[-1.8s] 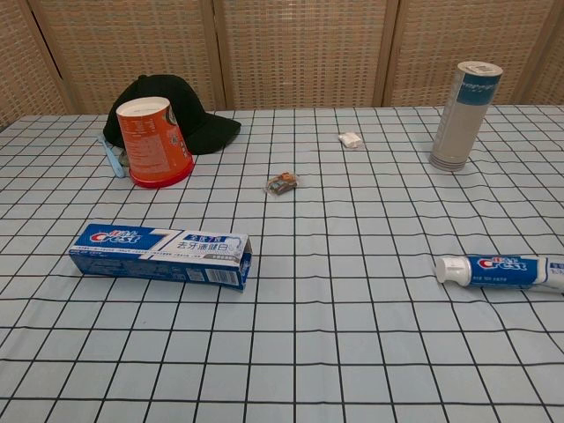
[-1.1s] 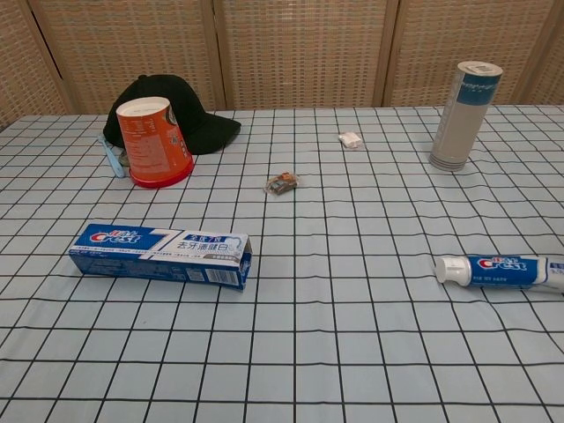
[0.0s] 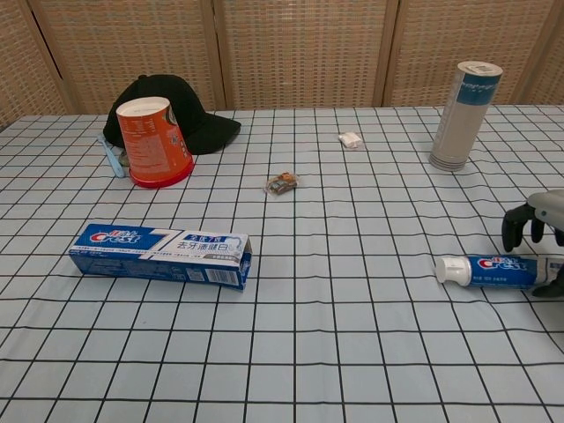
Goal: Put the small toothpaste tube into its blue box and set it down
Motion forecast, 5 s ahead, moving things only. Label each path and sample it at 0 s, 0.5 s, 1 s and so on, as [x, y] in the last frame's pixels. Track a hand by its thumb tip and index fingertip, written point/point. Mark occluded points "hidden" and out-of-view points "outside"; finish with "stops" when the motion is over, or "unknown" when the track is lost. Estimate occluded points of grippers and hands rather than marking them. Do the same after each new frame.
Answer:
blue Crest toothpaste box: [162, 256] [162, 256] [162, 256] [162, 256] [162, 256] [166, 248] [189, 209] [224, 171] [251, 144] [269, 135] [271, 132]
small Crest toothpaste tube: [509, 271] [513, 272] [520, 266] [523, 261] [526, 257] [529, 245] [523, 199] [508, 109] [495, 21] [483, 1] [472, 11]
left robot hand: outside outside [24, 260]/[97, 155] [76, 271]/[144, 183] [125, 278]/[178, 217] [143, 269]/[178, 224] [171, 238]/[189, 190] [209, 208]/[215, 153] [234, 185]/[237, 127] [250, 178]/[254, 118] [252, 176]/[256, 115]
right robot hand: [533, 293]/[509, 250] [539, 290]/[533, 257] [548, 283]/[550, 253] [554, 277]/[556, 246] [558, 272]/[560, 240] [562, 261]/[562, 228] [560, 214]/[562, 178] [548, 120]/[551, 76] [544, 29]/[543, 10] outside [528, 12]/[524, 0]

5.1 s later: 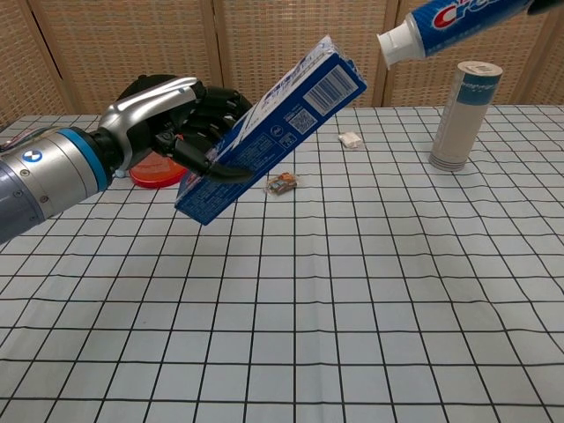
blue Crest toothpaste box: [271, 131] [278, 144] [275, 136] [288, 131] [305, 137] [324, 145] [316, 72] [269, 31] [260, 111] [199, 195] [190, 247]
small Crest toothpaste tube: [470, 13] [452, 48] [441, 38] [428, 42] [410, 76] [398, 113] hidden hidden hidden hidden hidden
left robot hand: [252, 175]/[256, 115] [264, 178]/[270, 121] [261, 169]/[266, 115] [273, 166]/[275, 111] [292, 165]/[293, 115] [314, 160]/[315, 119] [295, 93]/[291, 56] [277, 23]/[257, 0] [244, 127]/[251, 85] [187, 206]/[201, 168] [175, 219]/[192, 141]
right robot hand: [528, 12]/[524, 0] [499, 43]/[499, 0] [484, 38]/[486, 0] [464, 47]/[467, 0] [451, 50]/[464, 0] [464, 3]/[493, 0] outside outside outside outside outside

